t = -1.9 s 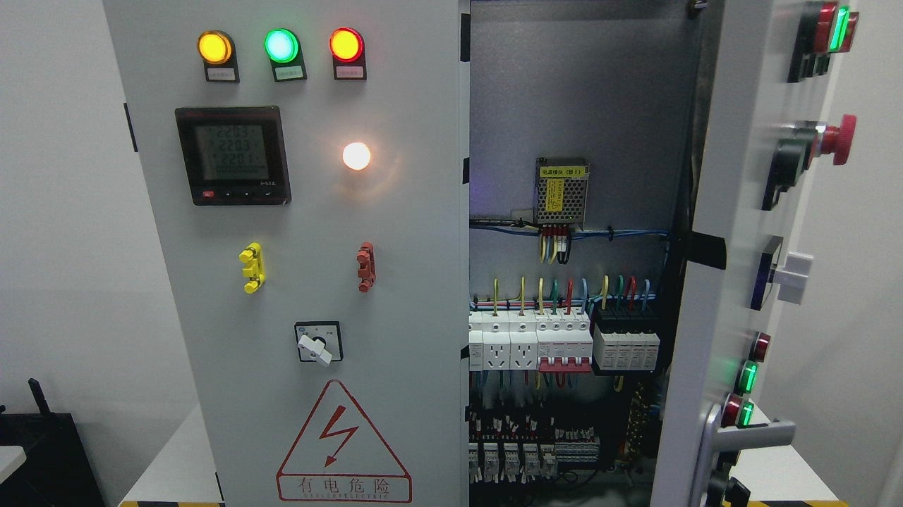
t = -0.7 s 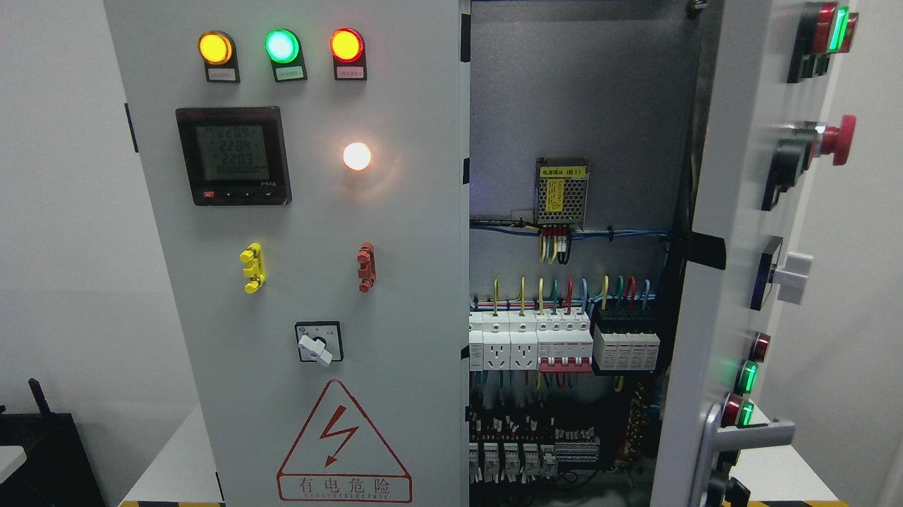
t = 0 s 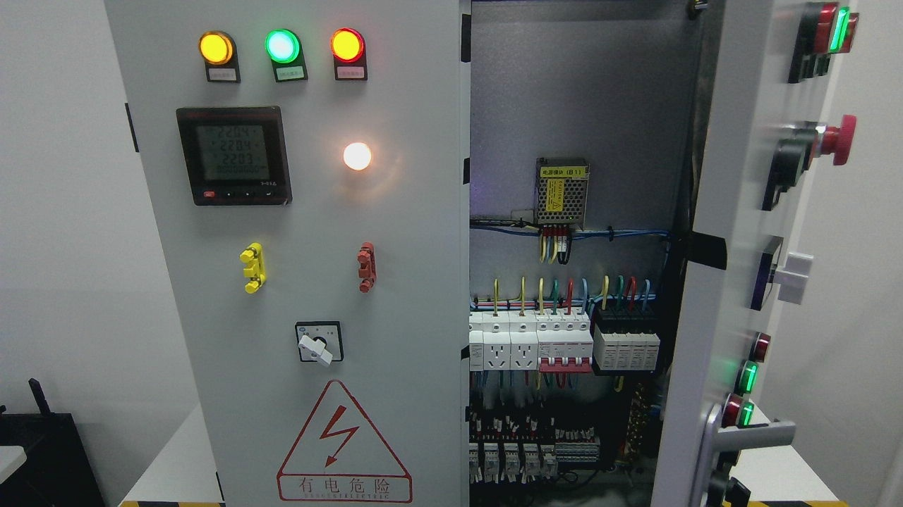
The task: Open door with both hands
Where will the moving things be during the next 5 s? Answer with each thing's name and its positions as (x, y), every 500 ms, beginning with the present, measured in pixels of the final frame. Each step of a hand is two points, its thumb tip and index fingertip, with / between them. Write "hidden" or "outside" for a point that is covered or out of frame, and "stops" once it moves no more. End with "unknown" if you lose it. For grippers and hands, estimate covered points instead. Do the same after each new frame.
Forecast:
left hand: outside outside outside outside (79, 449)/(218, 457) (67, 409)/(221, 425) (55, 369)/(225, 393) (105, 325)/(270, 360) (173, 279)/(325, 328) (261, 240)/(403, 302) (380, 224)/(500, 300)

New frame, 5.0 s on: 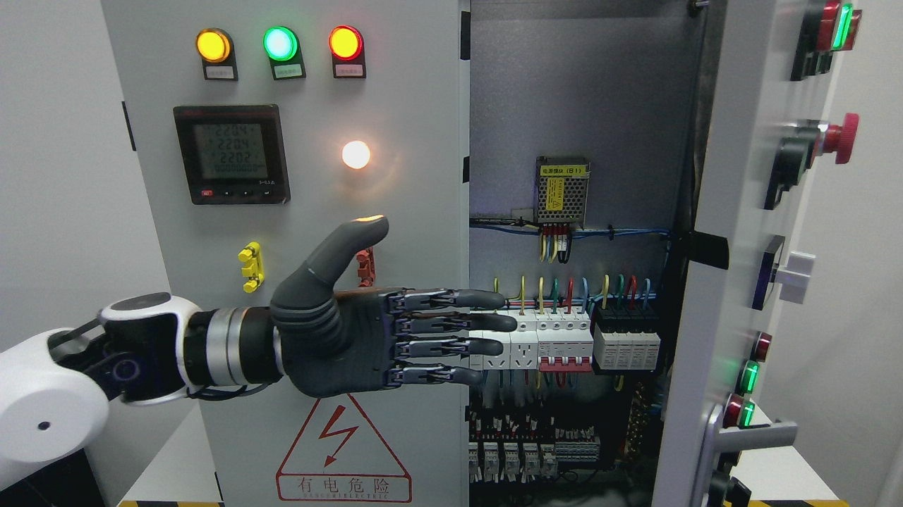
grey cabinet door with handle and push buttons: (749, 254) (749, 254) (749, 254) (749, 254) (772, 254) (810, 257) (828, 262) (836, 267) (839, 270) stops
left hand: (382, 224)/(502, 300) (484, 214)/(591, 292) (547, 199)/(656, 279) (599, 189)/(702, 270) (647, 188)/(743, 271) (704, 184)/(805, 272) (765, 184)/(865, 275) (833, 194)/(898, 284) (891, 222)/(902, 309) (902, 241)/(902, 332) (902, 242)/(902, 337)

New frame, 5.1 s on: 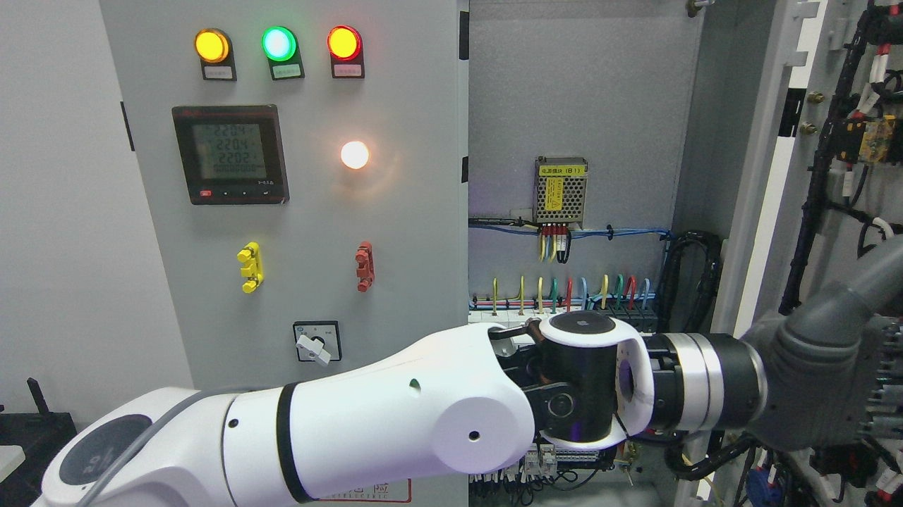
left hand: (902, 237)/(902, 332) (828, 221)/(883, 313) (691, 276)/(775, 361) (587, 369)/(670, 446) outside outside outside outside outside outside outside

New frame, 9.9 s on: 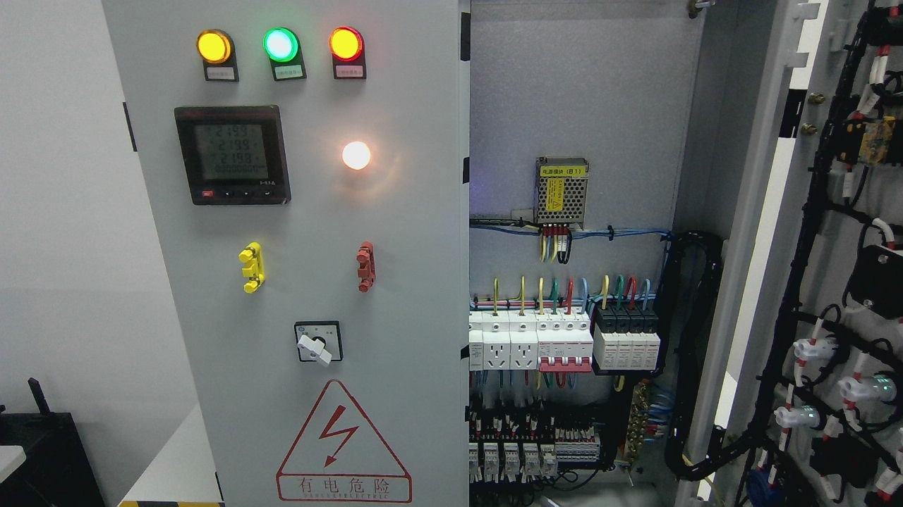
right hand: (576, 506)/(543, 500) (567, 506)/(535, 473) (557, 486)/(525, 451) (546, 464)/(515, 432) (537, 440)/(507, 418) (529, 425)/(502, 408) (518, 413)/(489, 398) (508, 407)/(478, 392) (505, 400)/(472, 386) (506, 394)/(471, 382) (504, 398)/(464, 384)

